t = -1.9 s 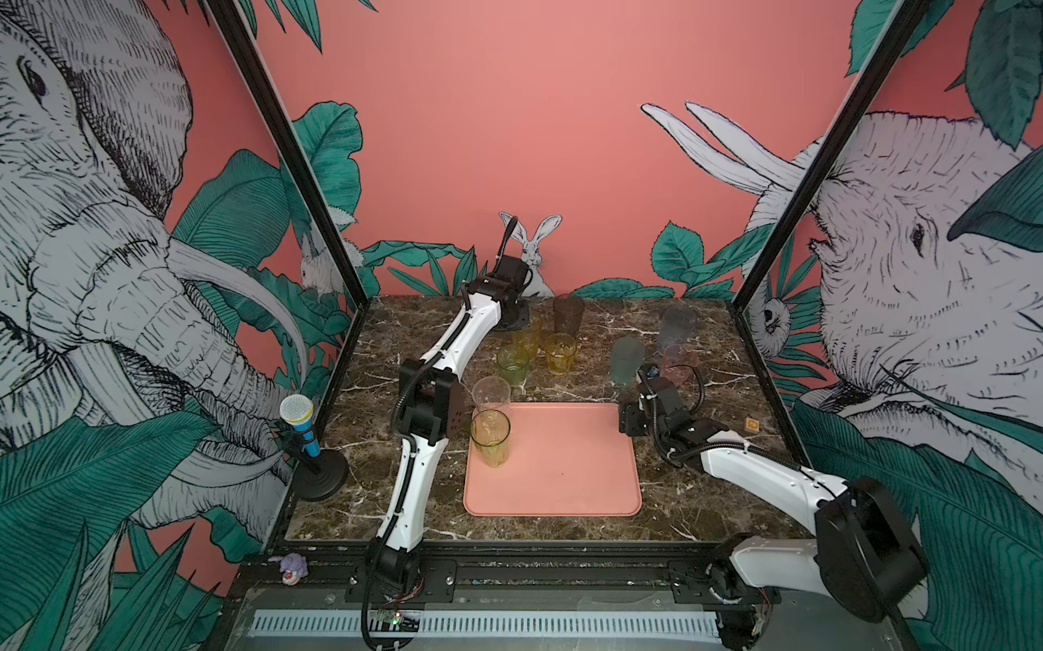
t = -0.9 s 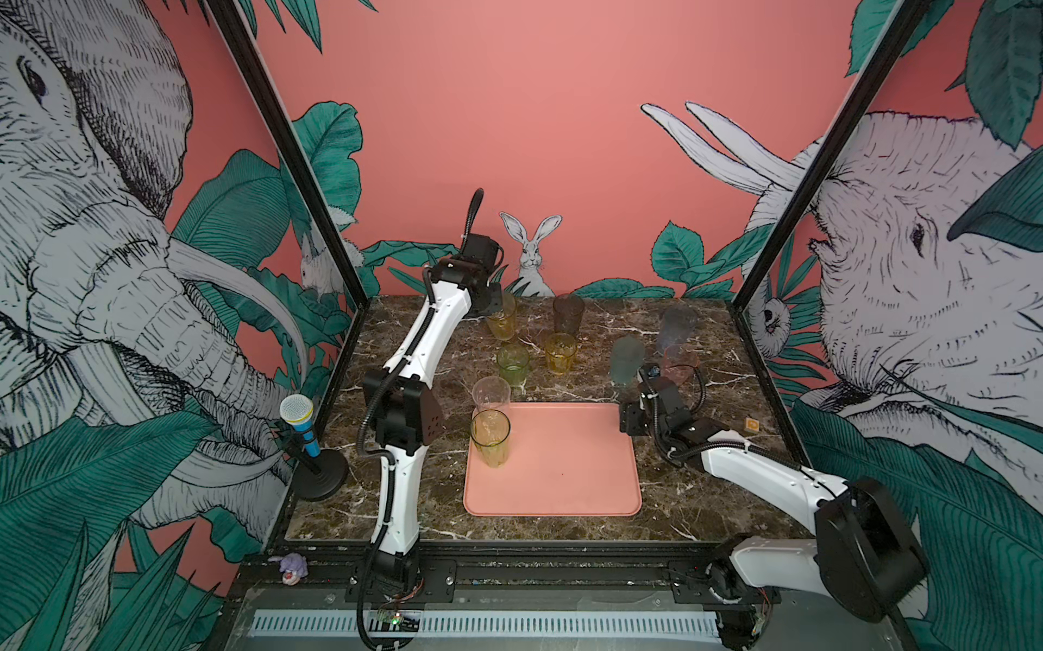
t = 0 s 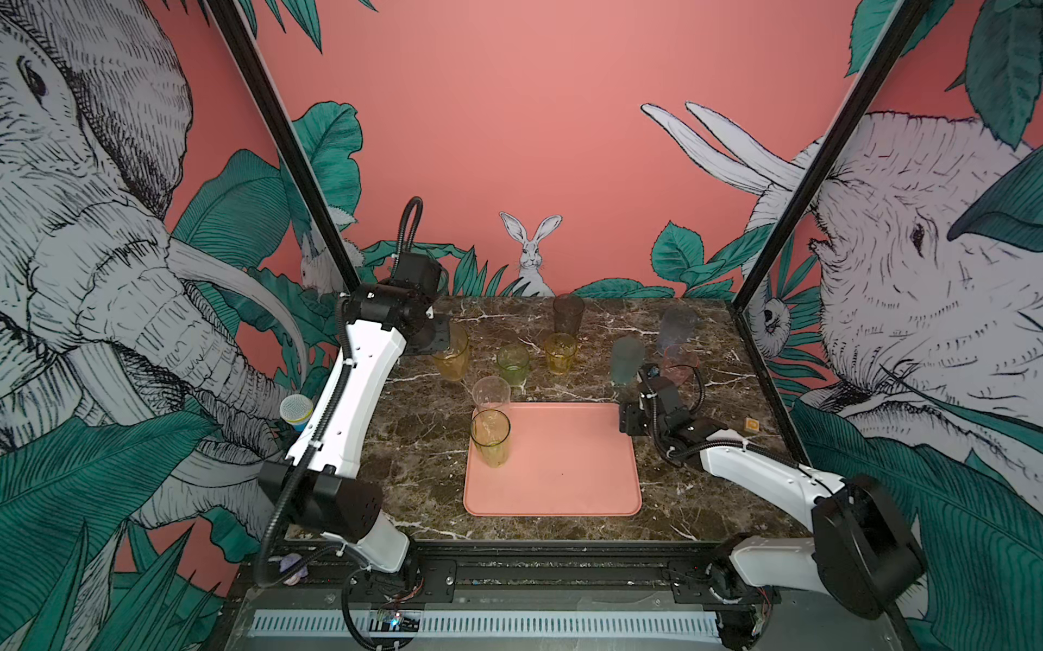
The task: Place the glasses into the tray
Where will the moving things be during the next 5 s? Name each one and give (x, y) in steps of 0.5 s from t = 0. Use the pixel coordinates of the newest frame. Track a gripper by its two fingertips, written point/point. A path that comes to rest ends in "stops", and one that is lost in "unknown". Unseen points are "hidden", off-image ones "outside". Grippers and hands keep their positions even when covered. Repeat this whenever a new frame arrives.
tall amber glass: (450, 352) (442, 402) (445, 454) (459, 468) (475, 476) (485, 478) stops
left gripper: (437, 345)/(445, 345) (425, 392)/(433, 392) (430, 446)/(438, 446) (442, 466)/(451, 464) (458, 476)/(466, 474) (470, 481)/(478, 477) (476, 481)/(485, 477) (475, 477)/(487, 474) (470, 469)/(486, 468) (462, 438)/(478, 437) (448, 410)/(464, 410)
right gripper: (623, 413)/(637, 413) (621, 413)/(636, 413) (621, 413)/(636, 413) (621, 413)/(636, 413) (621, 413)/(636, 413) (621, 413)/(636, 413) (621, 413)/(636, 413) (621, 413)/(636, 413) (621, 413)/(636, 413) (617, 409)/(632, 409) (603, 373)/(616, 376)

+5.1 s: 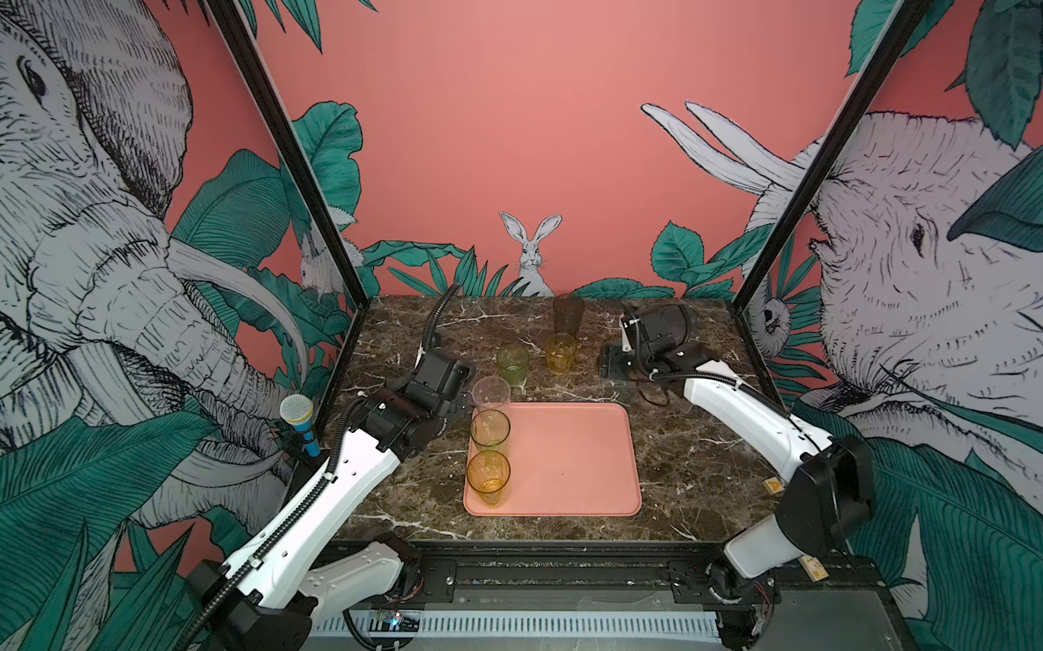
dark brown glass: (567, 319) (567, 319) (567, 319) (567, 319) (567, 319) (567, 319) (566, 318) (567, 312) (574, 302) (590, 292) (592, 330)
left gripper: (445, 405)/(461, 405) (435, 444)/(450, 443) stops
right gripper: (600, 365)/(613, 368) (592, 317)/(605, 321) (577, 303)/(590, 306) (577, 305)/(590, 309) (575, 307)/(587, 310) (576, 308)/(585, 311) (577, 308)/(583, 311) (579, 305)/(585, 308) (586, 296)/(592, 299) (603, 287)/(609, 291) (606, 327)/(612, 330)

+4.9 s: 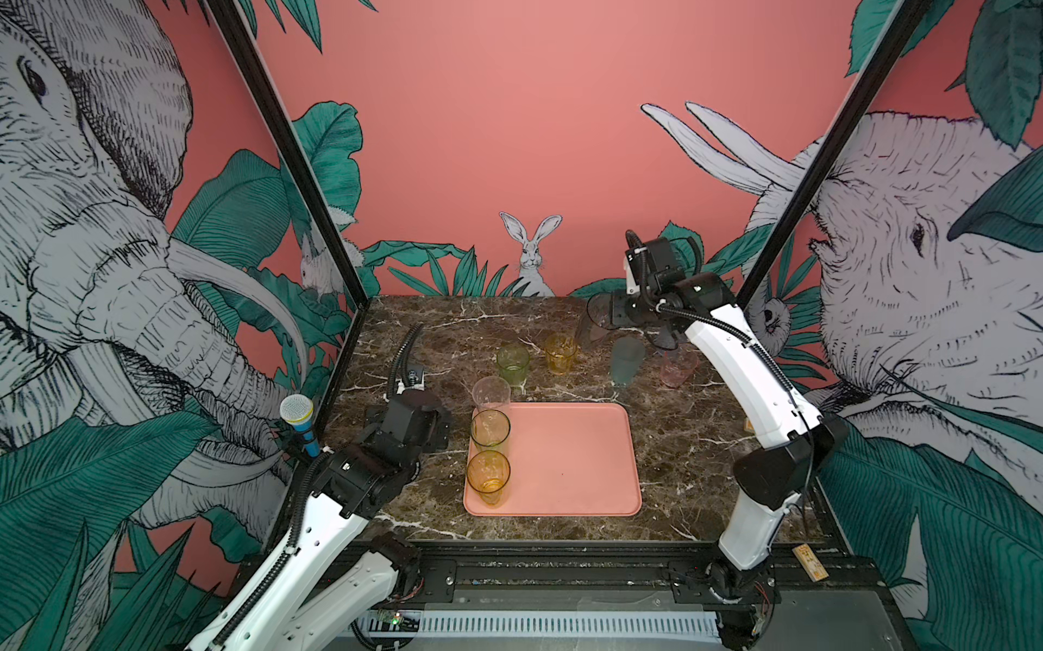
dark brown glass: (595, 321) (580, 360) (569, 382) (560, 392) (555, 398) stops
right gripper: (610, 317)/(616, 321) (592, 356)/(598, 359) (577, 381)/(584, 384) (567, 390)/(574, 394) (561, 396)/(568, 399) (557, 399)/(564, 403) (557, 402)/(564, 405) (556, 404)/(565, 407) (554, 395)/(567, 398) (564, 377)/(578, 380) (603, 348)/(616, 352)

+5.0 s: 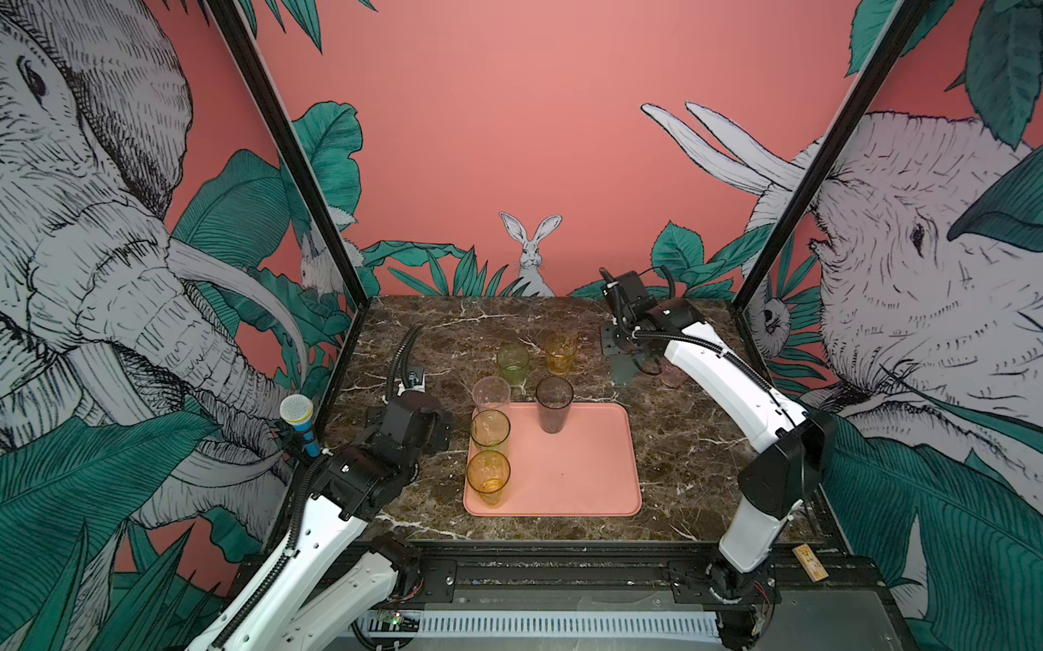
frosted teal glass: (624, 360) (624, 360) (624, 360) (624, 360) (624, 360) (623, 360) (623, 359) (624, 354) (631, 342) (616, 397) (593, 435)
left gripper: (433, 446)/(448, 444) (433, 446)/(448, 444) (433, 446)/(448, 444) (433, 446)/(448, 444) (438, 446)/(455, 443) (453, 414)/(482, 412) (438, 394)/(486, 390) (423, 385)/(481, 381) (396, 379)/(460, 374) (358, 408)/(422, 401) (353, 414)/(415, 403)
right gripper: (603, 348)/(616, 352) (641, 332)/(654, 335) (639, 342)/(652, 345) (634, 349)/(647, 353) (632, 353)/(642, 356) (632, 353)/(639, 356) (632, 352)/(639, 355) (634, 347)/(641, 350) (644, 339)/(650, 342) (628, 395)/(635, 399) (603, 436)/(610, 439)

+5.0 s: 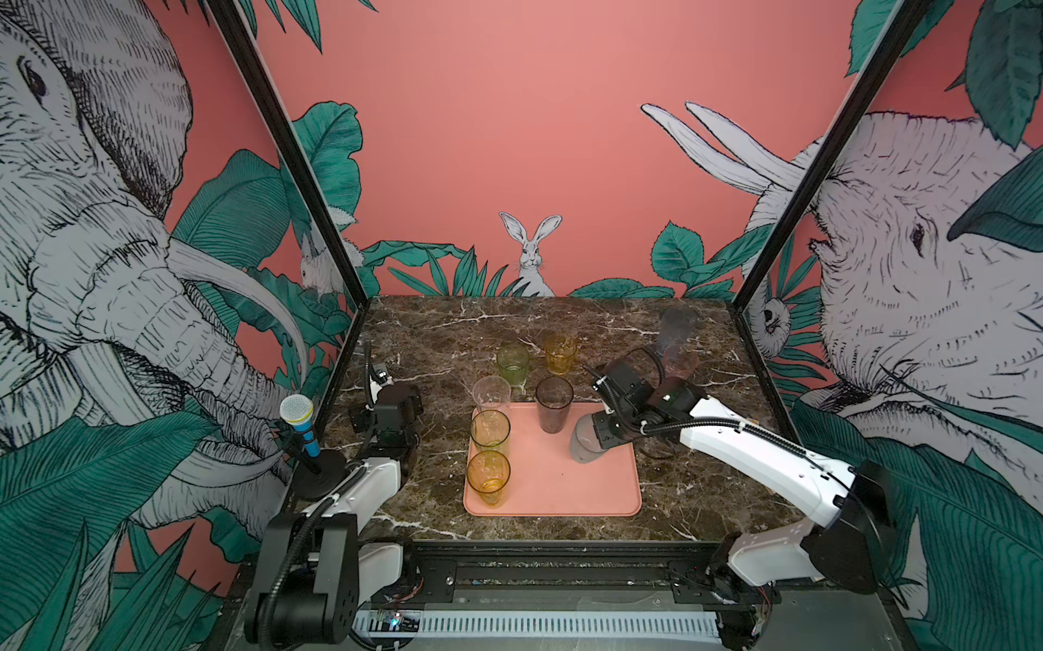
frosted teal glass: (592, 436) (569, 451) (556, 446) stops
left gripper: (354, 413)/(416, 402) (368, 407)/(430, 400) (381, 407)/(440, 404) (385, 405)/(443, 402) (385, 405)/(443, 402) (385, 405)/(443, 402) (385, 405)/(443, 402) (384, 405)/(443, 402) (379, 402)/(440, 398) (374, 400)/(438, 397) (368, 400)/(435, 397)
right gripper: (601, 438)/(608, 441) (575, 451)/(582, 454) (561, 446)/(567, 449) (557, 444)/(564, 448) (552, 443)/(564, 446) (549, 437)/(562, 440) (553, 415)/(566, 419) (604, 352)/(617, 356) (663, 317)/(676, 320) (677, 316)/(689, 320) (681, 317)/(693, 322)

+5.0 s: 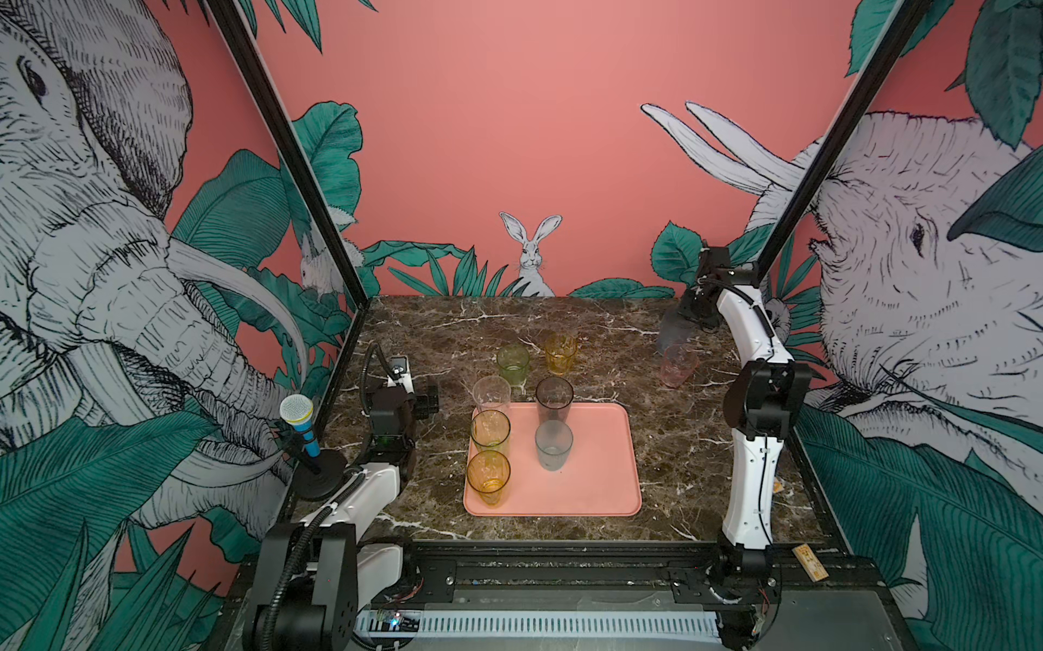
clear blue-grey glass: (673, 330) (672, 328) (670, 326) (673, 319) (670, 310) (658, 343) (638, 401) (611, 443) (589, 466) (570, 475) (562, 477)
right gripper: (681, 317)/(693, 322) (681, 317)/(691, 322) (681, 317)/(689, 321) (684, 311)/(691, 314) (683, 304)/(690, 307) (673, 337)/(679, 341) (653, 396)/(659, 399) (624, 442)/(631, 445) (600, 466)/(607, 469) (580, 475)/(587, 479) (572, 477)/(579, 480)

